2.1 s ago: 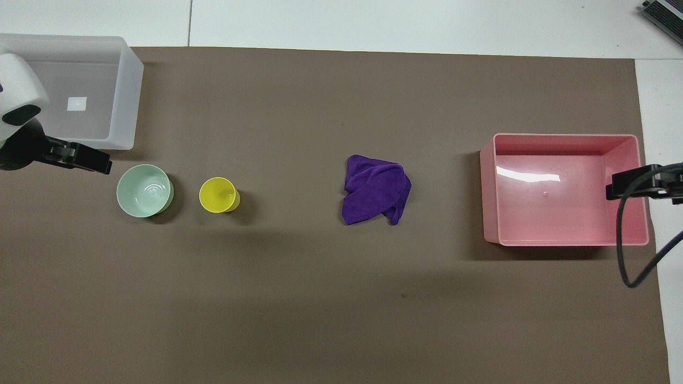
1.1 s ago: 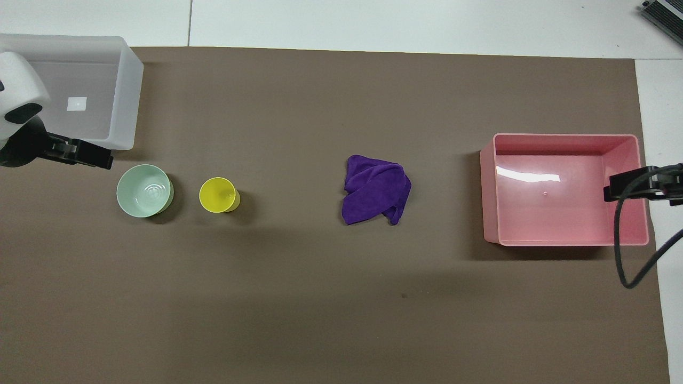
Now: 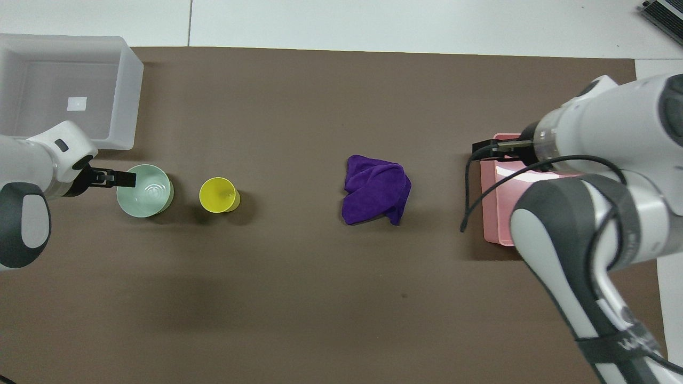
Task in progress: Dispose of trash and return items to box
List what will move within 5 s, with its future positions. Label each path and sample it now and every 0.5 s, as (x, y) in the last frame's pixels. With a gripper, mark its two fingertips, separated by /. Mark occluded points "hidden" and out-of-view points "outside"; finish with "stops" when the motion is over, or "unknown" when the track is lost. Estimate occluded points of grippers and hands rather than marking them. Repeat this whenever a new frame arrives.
pale green bowl: (144, 191) (144, 191) (147, 191) (147, 177) (112, 134) (75, 95) (72, 79) (81, 85) (84, 98) stops
purple cloth: (376, 190) (376, 190) (376, 190) (376, 190) (377, 191) (413, 177) (495, 160) (575, 168) (553, 190) stops
robot's left gripper: (131, 179)/(88, 176) (147, 183)/(109, 181) (145, 186)/(123, 185) (129, 177)/(128, 177) (86, 132)/(84, 132) (44, 95)/(43, 95) (46, 81)/(44, 81) (55, 89)/(54, 89) (61, 93)/(49, 95) (70, 86)/(26, 91) (142, 130)/(98, 128)
robot's right gripper: (524, 154)/(476, 154) (429, 159)/(389, 159) (389, 172)/(353, 173) (385, 178)/(364, 179) (377, 179)/(373, 180) (414, 167)/(410, 167) (511, 145)/(507, 145) (595, 154)/(590, 154) (562, 180)/(558, 180) (562, 183)/(559, 183) (574, 181)/(540, 179)

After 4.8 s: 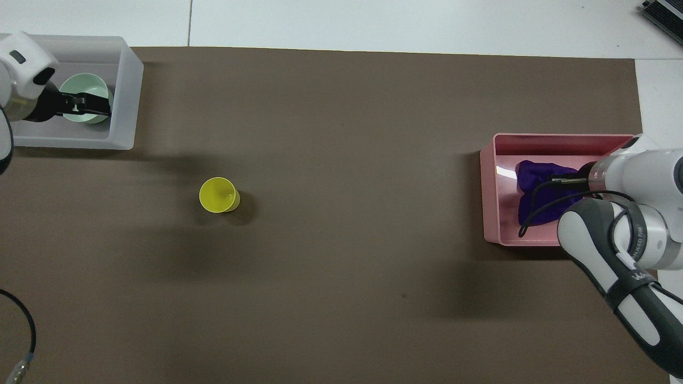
yellow cup: (219, 195) (219, 195) (219, 195) (219, 195) (213, 190) (176, 152) (92, 106) (64, 88) (71, 89) (78, 94) (79, 95)
robot's left gripper: (107, 110)/(62, 110) (185, 159)/(144, 154) (211, 192)/(172, 187) (216, 195)/(189, 192) (202, 191)/(201, 191) (162, 152)/(160, 152) (66, 105)/(65, 105) (27, 86)/(25, 86) (53, 90)/(52, 90) (70, 92)/(56, 96) (86, 86)/(50, 89)
robot's right gripper: (570, 182)/(549, 182) (568, 176)/(525, 171) (597, 180)/(544, 172) (651, 190)/(590, 181) (670, 192)/(607, 188) (670, 193)/(608, 191) (667, 193)/(605, 191) (663, 193)/(601, 190) stops

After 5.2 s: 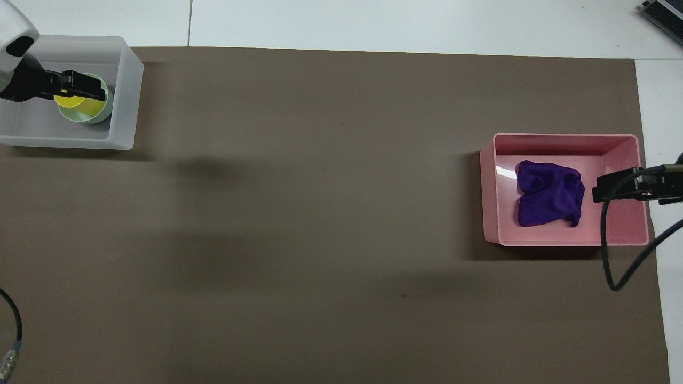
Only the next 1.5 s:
robot's left gripper: (99, 94)/(51, 93) (118, 140)/(63, 130) (110, 163)/(53, 153) (110, 175)/(54, 167)

